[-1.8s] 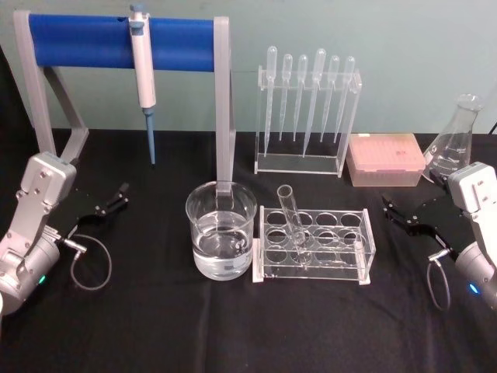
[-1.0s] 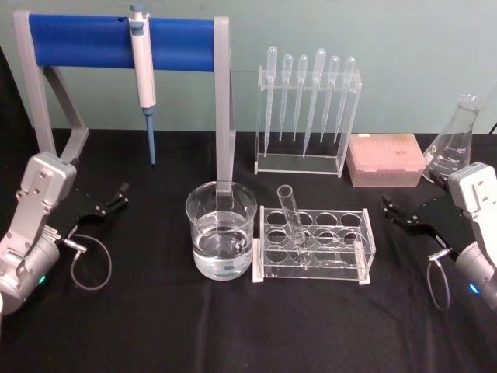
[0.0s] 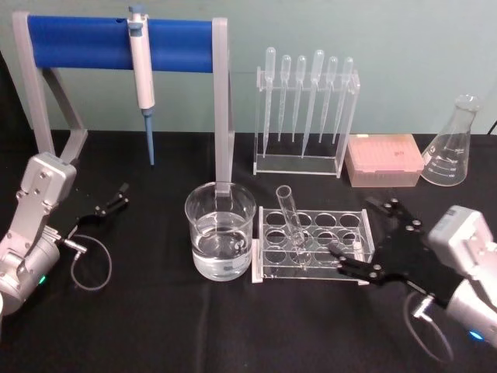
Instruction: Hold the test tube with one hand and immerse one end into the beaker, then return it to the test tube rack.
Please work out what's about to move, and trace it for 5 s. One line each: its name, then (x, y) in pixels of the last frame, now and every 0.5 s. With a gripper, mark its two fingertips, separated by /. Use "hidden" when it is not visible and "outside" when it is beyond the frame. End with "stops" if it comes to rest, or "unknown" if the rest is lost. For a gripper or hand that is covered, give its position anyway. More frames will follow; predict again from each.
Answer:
glass test tube: (294, 226) (294, 226) (294, 226) (297, 220) (302, 207) (316, 174) stops
robot's right gripper: (337, 250)/(373, 206) (279, 235)/(313, 191) (263, 223)/(295, 186) (273, 214)/(289, 196) (288, 188)/(298, 178) (306, 144)/(316, 136) (304, 150)/(313, 142) stops

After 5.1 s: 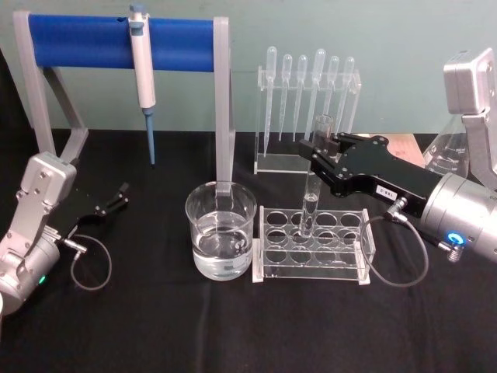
glass test tube: (315, 176) (315, 176) (315, 176) (315, 176) (312, 174) (299, 163) (270, 154) (232, 166) (223, 191) (222, 199) (222, 200)
robot's right gripper: (304, 150)/(314, 143) (304, 150)/(314, 143) (304, 150)/(314, 143) (304, 150)/(314, 143) (304, 150)/(314, 143) (304, 149)/(313, 142) (263, 117)/(273, 109) (212, 143)/(221, 135) (208, 177)/(217, 169) stops

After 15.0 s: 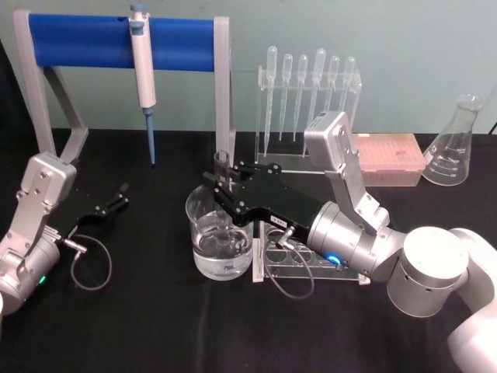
glass test tube: (222, 200) (222, 200) (222, 187) (244, 178) (282, 178) (320, 177) (314, 190) (308, 202) (302, 209) (296, 216) (293, 221)
robot's right gripper: (209, 181)/(217, 172) (209, 181)/(217, 172) (208, 178)/(216, 169) (215, 102)/(225, 92) (304, 106)/(315, 97) (313, 153)/(323, 145) (302, 170)/(312, 162) (299, 181)/(308, 173) (288, 191)/(297, 183) (277, 198)/(292, 184) (306, 221)/(343, 191)

